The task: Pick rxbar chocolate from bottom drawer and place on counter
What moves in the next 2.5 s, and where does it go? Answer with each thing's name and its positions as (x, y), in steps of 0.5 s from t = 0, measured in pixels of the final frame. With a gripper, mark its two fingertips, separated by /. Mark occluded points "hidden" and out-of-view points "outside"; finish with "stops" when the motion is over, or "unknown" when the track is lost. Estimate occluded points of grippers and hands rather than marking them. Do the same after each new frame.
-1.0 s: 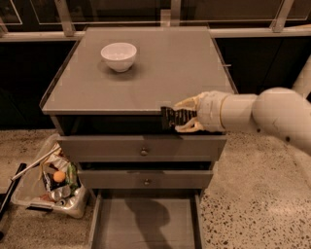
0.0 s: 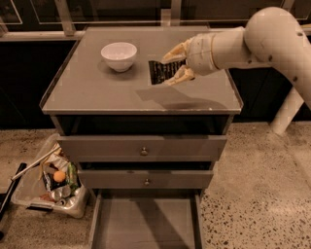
black chocolate rxbar: (171, 71) (172, 67) (180, 71) (188, 75) (187, 73) (185, 77)
robot gripper: (161, 62)/(165, 83) (162, 57)/(166, 77) (170, 61)/(174, 80) (178, 66)/(181, 84) (177, 64)/(180, 82) (177, 60)/(181, 81)

